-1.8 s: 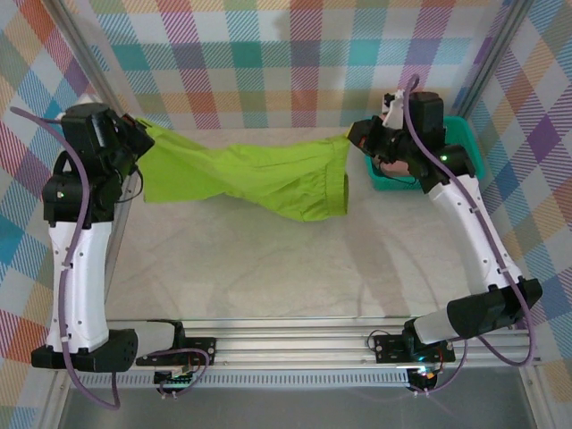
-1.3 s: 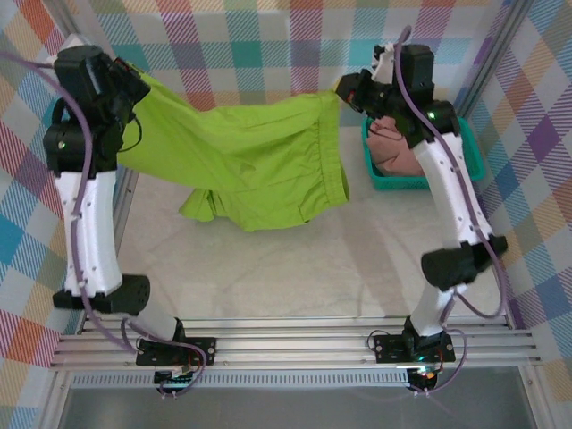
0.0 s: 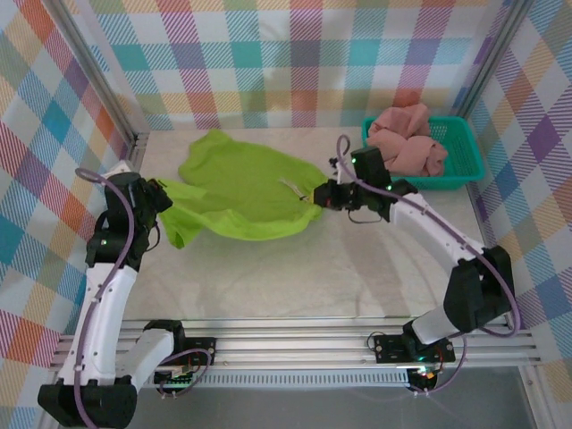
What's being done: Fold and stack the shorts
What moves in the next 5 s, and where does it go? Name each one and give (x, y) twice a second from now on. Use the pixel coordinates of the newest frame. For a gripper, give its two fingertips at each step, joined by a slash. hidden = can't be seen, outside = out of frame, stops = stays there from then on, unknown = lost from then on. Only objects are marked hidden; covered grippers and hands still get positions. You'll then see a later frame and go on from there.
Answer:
lime green shorts: (241, 190) (236, 208) (231, 226) (234, 225) (244, 209) (246, 208) (246, 208) (246, 208) (246, 208) (235, 200) (229, 211)
robot's left gripper: (151, 187)/(152, 187) (128, 189)/(128, 189) (131, 198)/(131, 198) (134, 202)/(134, 202) (150, 213)/(150, 213) (157, 217)/(157, 217) (158, 219)/(158, 218) (158, 219)/(158, 218) (158, 219)/(158, 218) (130, 188)/(130, 188) (130, 184)/(130, 184)
robot's right gripper: (312, 198)/(313, 198) (281, 268)/(287, 267) (279, 231)/(298, 235) (287, 217)/(305, 227) (298, 184)/(317, 192) (310, 233)/(328, 241) (304, 257)/(320, 265) (297, 259)/(309, 266) (300, 263)/(301, 264) (305, 235)/(305, 235) (320, 230)/(321, 231)

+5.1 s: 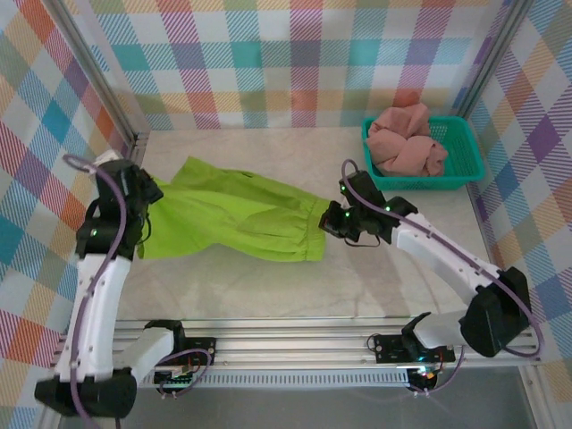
lime green shorts: (228, 214) (239, 210) (246, 202) (248, 200) (249, 198) (249, 208) (249, 227) (249, 239) (249, 239) (247, 235) (243, 233)
robot's left gripper: (137, 181)/(137, 181) (161, 164)/(161, 164) (173, 140)/(187, 130) (175, 167)/(197, 147) (187, 218)/(208, 198) (187, 237)/(207, 216) (170, 233)/(192, 210) (181, 222)/(204, 205) (184, 207)/(202, 195) (185, 198)/(188, 195) (181, 206)/(191, 197)
robot's right gripper: (322, 226)/(322, 226) (323, 206)/(324, 206) (327, 168)/(340, 179) (271, 186)/(293, 199) (286, 192)/(306, 207) (295, 187)/(313, 203) (298, 208)/(320, 220) (298, 204)/(322, 214) (305, 206)/(329, 214) (309, 205)/(332, 214) (315, 202)/(336, 215)

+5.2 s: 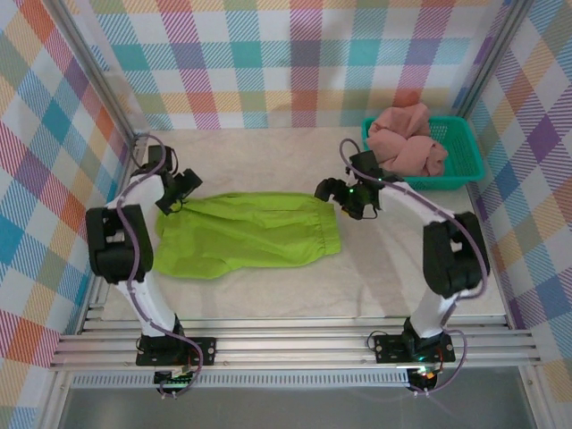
lime green shorts: (241, 232) (241, 232) (241, 232) (260, 229) (300, 223) (304, 223) (276, 231) (276, 231) (276, 231) (279, 230) (285, 227)
robot's left gripper: (173, 205)/(194, 185) (189, 215)/(213, 196) (188, 221)/(212, 202) (181, 214)/(205, 196) (179, 217)/(203, 198) (177, 222)/(201, 202) (175, 229)/(199, 208) (211, 223)/(233, 205) (247, 243)/(270, 229) (260, 234)/(278, 223) (271, 227)/(282, 220)
robot's right gripper: (319, 197)/(341, 210) (316, 229)/(338, 238) (313, 231)/(328, 235) (338, 223)/(340, 223) (375, 184)/(377, 183) (338, 185)/(340, 184) (255, 235)/(281, 221) (283, 195)/(310, 202) (303, 205)/(328, 216) (303, 212)/(328, 223) (298, 223)/(322, 236)

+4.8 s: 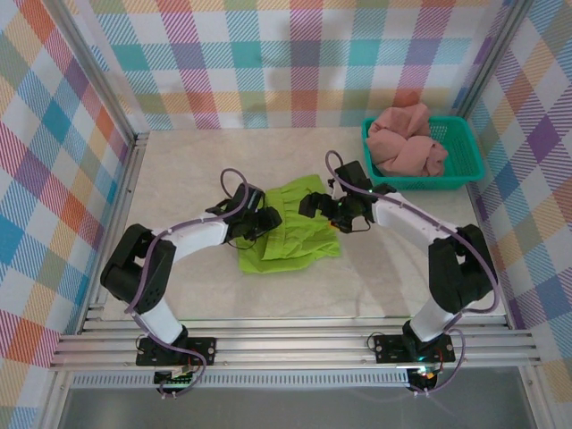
lime green shorts: (284, 227) (285, 226) (286, 225) (284, 219) (278, 207) (277, 211) (266, 217) (256, 222) (242, 219) (219, 194) (198, 177)
robot's left gripper: (265, 229)/(278, 221) (278, 221)/(288, 213) (287, 221)/(287, 221) (290, 195)/(290, 195) (299, 157)/(299, 157) (281, 186)/(282, 186) (228, 225)/(241, 216) (246, 187)/(268, 173) (236, 221)/(258, 206) (212, 193)/(234, 179) (192, 175)/(214, 163)
robot's right gripper: (302, 214)/(327, 225) (296, 226)/(319, 240) (295, 225)/(317, 238) (315, 198)/(338, 209) (336, 192)/(360, 205) (339, 192)/(364, 205) (339, 206)/(364, 219) (338, 205)/(362, 218) (339, 209)/(364, 222) stops

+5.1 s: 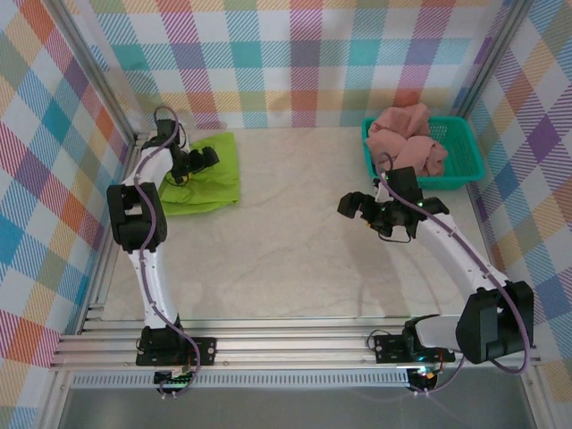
pink shorts: (405, 143) (405, 143) (405, 143) (405, 143) (404, 143) (402, 142) (375, 126) (277, 190) (248, 244) stops
robot's left gripper: (193, 175)/(216, 163) (196, 207)/(219, 190) (194, 199)/(215, 183) (188, 180)/(212, 164) (201, 201)/(227, 188) (201, 205)/(227, 193) (204, 205)/(230, 193) (200, 203)/(227, 191) (207, 208)/(234, 196) (204, 247)/(230, 232) (217, 243)/(231, 236)
robot's right gripper: (341, 210)/(366, 223) (341, 209)/(366, 222) (342, 209)/(366, 222) (363, 174)/(395, 185) (406, 154)/(435, 164) (406, 163)/(407, 164) (369, 89)/(371, 90) (294, 120)/(311, 118) (310, 185)/(334, 184) (290, 181)/(312, 183) (292, 189)/(299, 190)

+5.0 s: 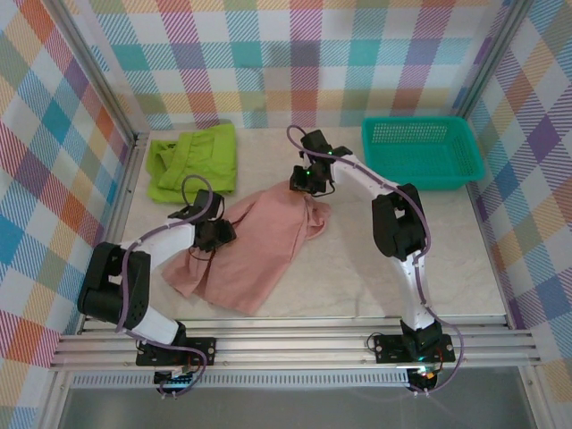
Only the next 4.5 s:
pink shorts: (249, 247) (245, 222) (257, 166) (273, 188) (286, 205) (286, 205) (285, 204) (282, 199) (280, 193) (279, 189)
robot's left gripper: (218, 242)/(230, 236) (210, 207)/(211, 207) (202, 147)/(221, 138) (219, 201)/(245, 192) (214, 247)/(239, 237) (219, 244)/(243, 234) (220, 241)/(244, 231) (229, 233)/(248, 225) (237, 211)/(237, 211) (204, 170)/(233, 165)
robot's right gripper: (293, 189)/(299, 190) (297, 160)/(297, 160) (319, 151)/(328, 149) (330, 204)/(355, 204) (365, 208)/(383, 217) (364, 214)/(379, 223) (366, 211)/(366, 211) (368, 197)/(369, 198) (369, 200)/(370, 200) (374, 211)/(374, 211)

